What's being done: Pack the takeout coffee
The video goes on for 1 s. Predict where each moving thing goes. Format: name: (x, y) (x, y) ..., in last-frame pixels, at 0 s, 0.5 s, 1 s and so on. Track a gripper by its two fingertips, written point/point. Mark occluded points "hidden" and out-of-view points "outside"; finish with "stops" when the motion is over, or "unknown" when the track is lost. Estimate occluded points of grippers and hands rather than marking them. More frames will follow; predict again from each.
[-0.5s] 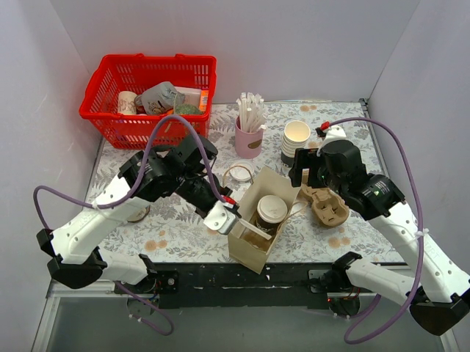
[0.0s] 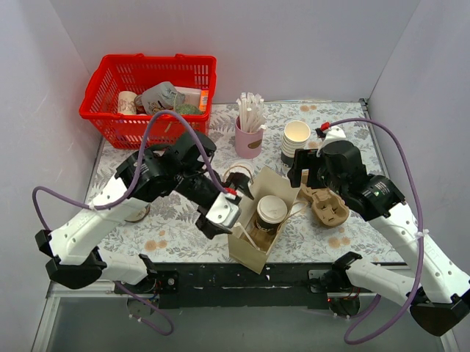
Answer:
robot's left gripper: (254, 199)/(233, 233) (270, 89)/(299, 112) (194, 109)/(220, 99)
robot's right gripper: (289, 173)/(315, 170) (293, 169)/(320, 170) (324, 152)/(348, 162)

